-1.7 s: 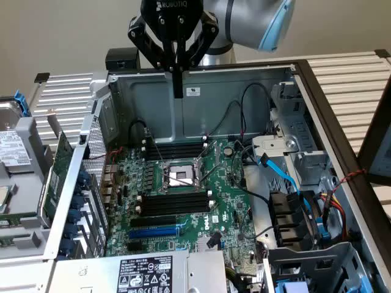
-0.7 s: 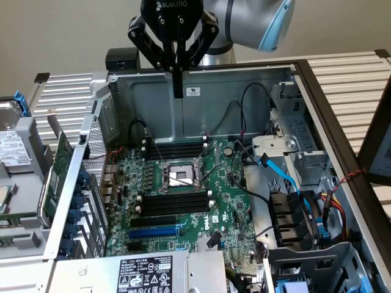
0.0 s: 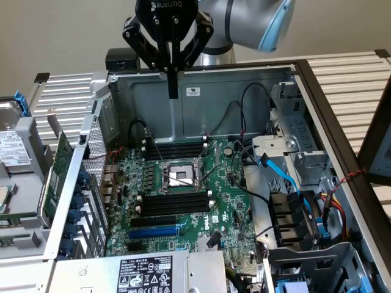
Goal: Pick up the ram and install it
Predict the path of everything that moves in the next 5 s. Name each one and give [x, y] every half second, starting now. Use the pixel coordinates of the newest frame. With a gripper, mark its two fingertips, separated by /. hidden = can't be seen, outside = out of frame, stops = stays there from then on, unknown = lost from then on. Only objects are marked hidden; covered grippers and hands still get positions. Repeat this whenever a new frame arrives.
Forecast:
black Robotiq gripper: [171, 98]/[176, 98] [160, 99]/[164, 99] [147, 100]/[152, 100] [133, 101]/[138, 101] [119, 102]/[124, 102] [105, 104]/[109, 104] [90, 105]/[94, 105] [75, 106]/[80, 106] [61, 108]/[65, 107] [46, 109]/[50, 108] [31, 111]/[35, 110]

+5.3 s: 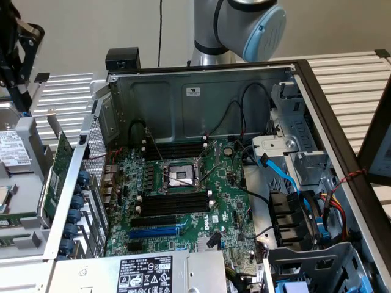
black Robotiq gripper: [21, 112]/[26, 111] [8, 114]/[11, 113] [0, 115]/[2, 114] outside outside outside outside outside outside outside outside

